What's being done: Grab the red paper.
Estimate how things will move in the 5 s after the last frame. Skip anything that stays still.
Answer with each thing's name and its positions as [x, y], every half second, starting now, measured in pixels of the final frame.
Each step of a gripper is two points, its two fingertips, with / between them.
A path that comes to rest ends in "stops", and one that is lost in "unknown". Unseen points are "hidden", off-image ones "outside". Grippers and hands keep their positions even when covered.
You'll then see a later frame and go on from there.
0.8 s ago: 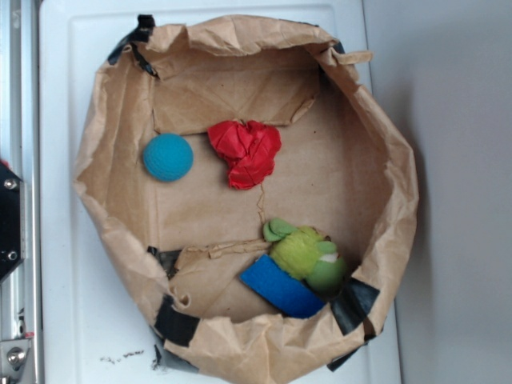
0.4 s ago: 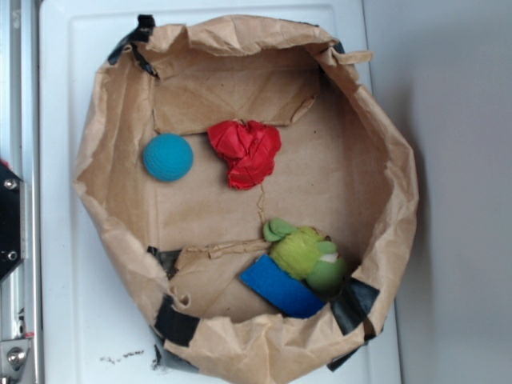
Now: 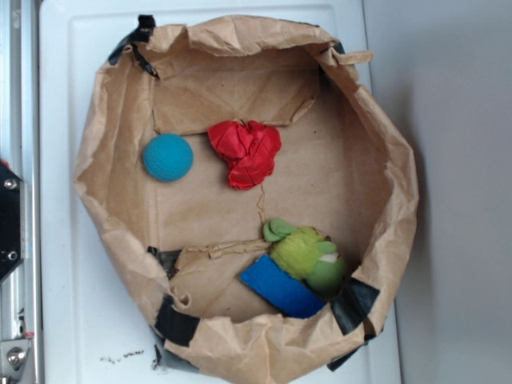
crumpled red paper: [246, 152] [246, 152] [246, 152] [246, 152] [246, 152] [246, 152] [246, 152] [246, 152] [246, 150] [238, 150] [225, 151]
black robot gripper: outside outside outside outside [210, 104]/[210, 210] [268, 107]/[268, 199] [240, 112]/[240, 190] [241, 119]/[241, 182] [246, 125]/[246, 171] [241, 128]/[241, 168] [229, 129]/[229, 171]

